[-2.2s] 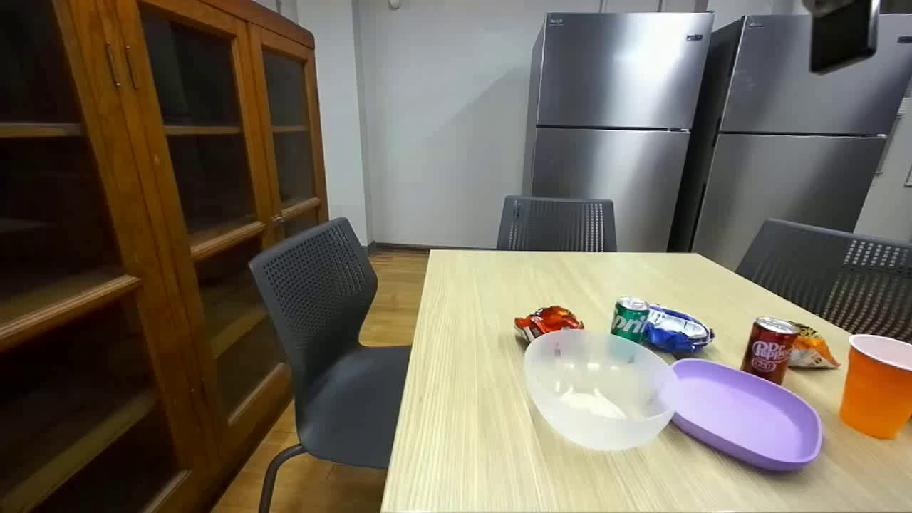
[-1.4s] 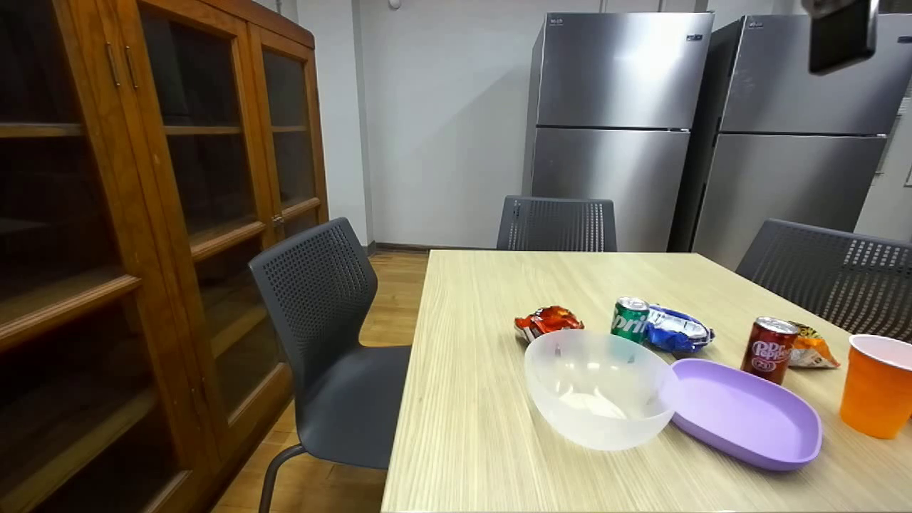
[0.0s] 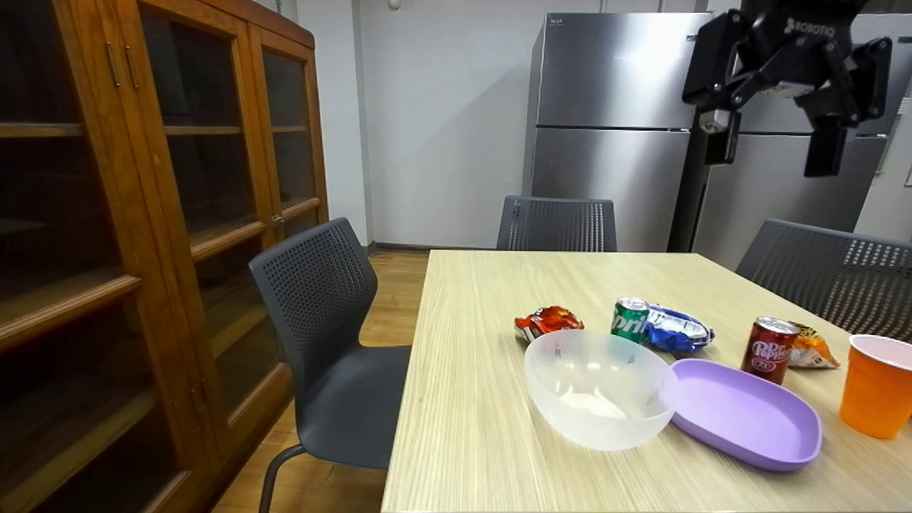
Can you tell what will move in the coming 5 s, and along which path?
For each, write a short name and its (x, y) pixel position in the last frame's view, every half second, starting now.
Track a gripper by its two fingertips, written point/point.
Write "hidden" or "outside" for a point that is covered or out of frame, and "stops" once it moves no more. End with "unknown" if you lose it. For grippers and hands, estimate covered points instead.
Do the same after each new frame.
gripper: (813, 176)/(725, 165) (769, 210)/(689, 201) (733, 236)/(660, 226) (705, 260)/(637, 250) (700, 277)/(634, 268) (700, 279)/(635, 270) (702, 291)/(636, 282) (689, 307)/(626, 298) (673, 313)/(614, 303) (655, 315)/(601, 305) (645, 318)/(594, 308)

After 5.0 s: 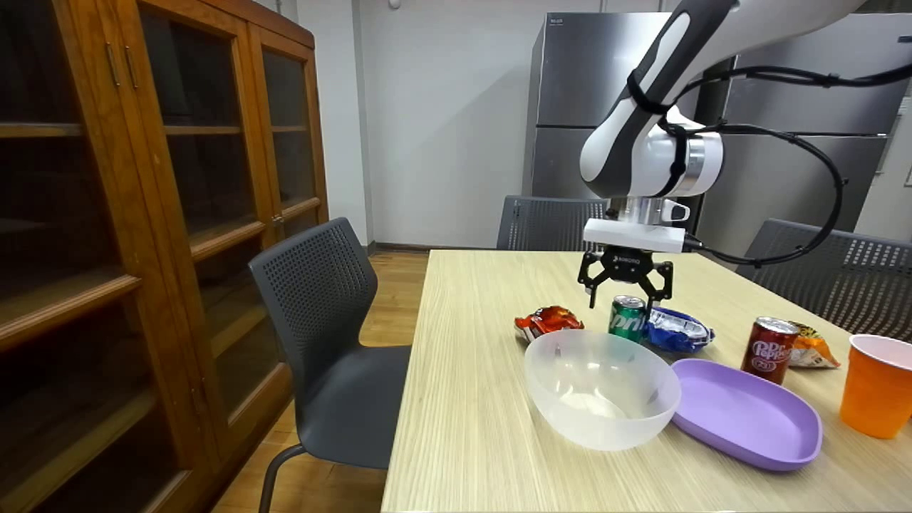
green Sprite can: (626, 323) (623, 323) (621, 322) (619, 320) (627, 318) (640, 318) (675, 327) (705, 342) (715, 351) (723, 359) (718, 363)
gripper: (645, 318)/(594, 308) (643, 318)/(593, 309) (643, 319)/(596, 311) (637, 321)/(604, 315) (637, 316)/(604, 310) (658, 316)/(622, 309) (700, 322)/(659, 313) (733, 341)/(688, 331) (750, 353)/(704, 341) (749, 359)/(704, 345) (741, 363)/(699, 347)

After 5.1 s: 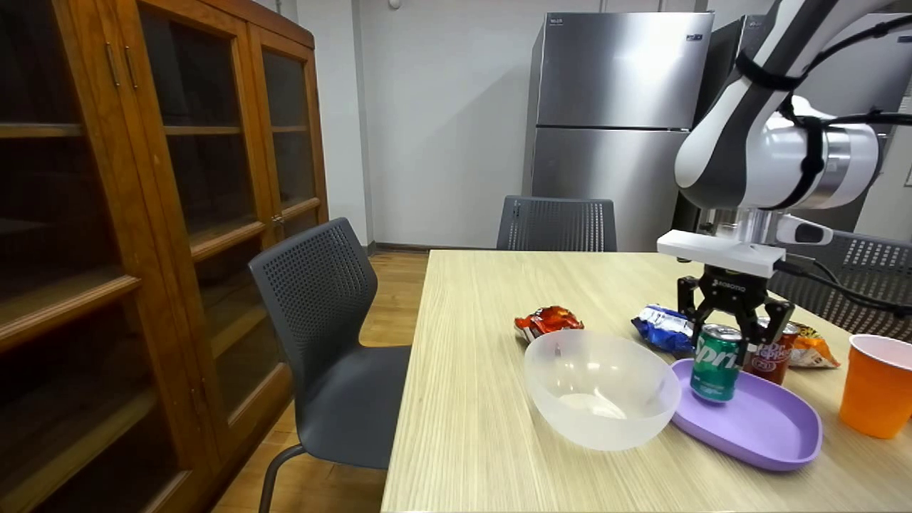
gripper: (741, 363)/(699, 347) (751, 356)/(688, 333) (759, 327)/(698, 304) (793, 326)/(731, 301) (807, 331)/(748, 304) (804, 342)/(749, 315) (800, 350)/(749, 322) (784, 348)/(752, 330) (778, 344)/(746, 326) (773, 334)/(742, 314) (787, 335)/(755, 314)

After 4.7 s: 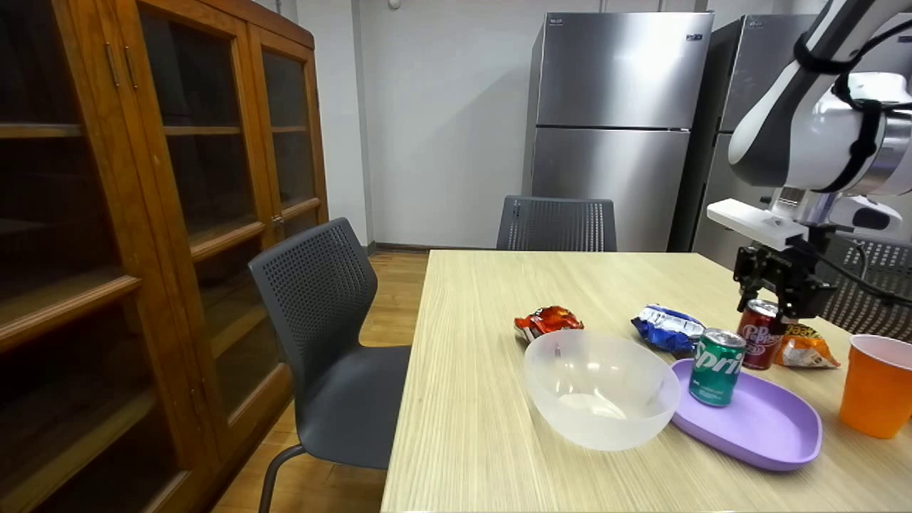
dark red Dr Pepper can: (760, 335) (774, 338) (791, 349) (803, 368) (799, 370) (797, 373) (789, 372) (784, 378) (780, 387) stops
gripper: (776, 333)/(745, 313) (793, 338)/(760, 315) (814, 350)/(777, 324) (828, 368)/(787, 340) (823, 371)/(782, 342) (821, 374)/(781, 346) (810, 371)/(772, 344) (802, 377)/(766, 350) (804, 379)/(762, 348) (809, 370)/(756, 332) (817, 344)/(765, 307)

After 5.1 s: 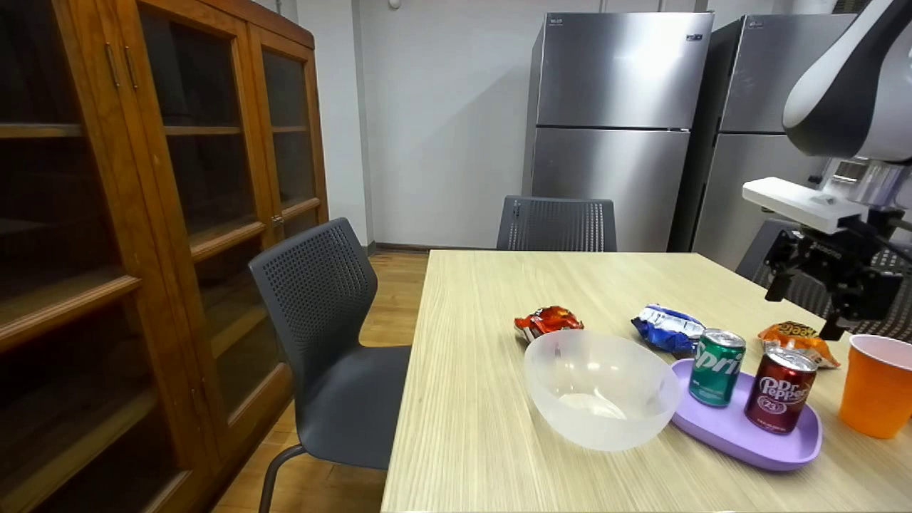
gripper: (828, 338)/(773, 302) (896, 325)/(826, 292) outside/(884, 281) outside outside outside outside outside outside outside outside

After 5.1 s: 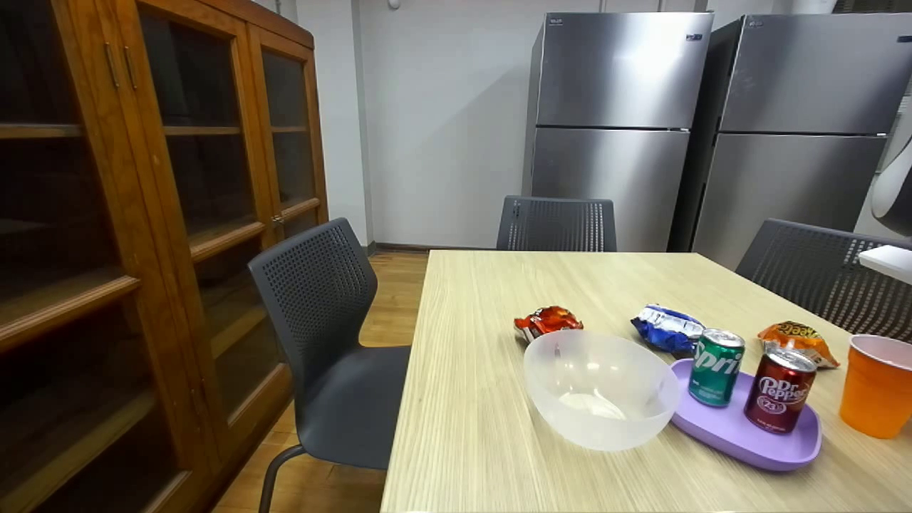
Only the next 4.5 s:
orange Fanta can: hidden hidden hidden (911, 276) (893, 285) (867, 296) (818, 309) (800, 344) (781, 366) (769, 378)
gripper: outside outside outside outside outside/(876, 257) (911, 300)/(839, 278) (859, 309)/(789, 290) (841, 344)/(772, 325) (815, 367)/(752, 348) (800, 379)/(744, 359)

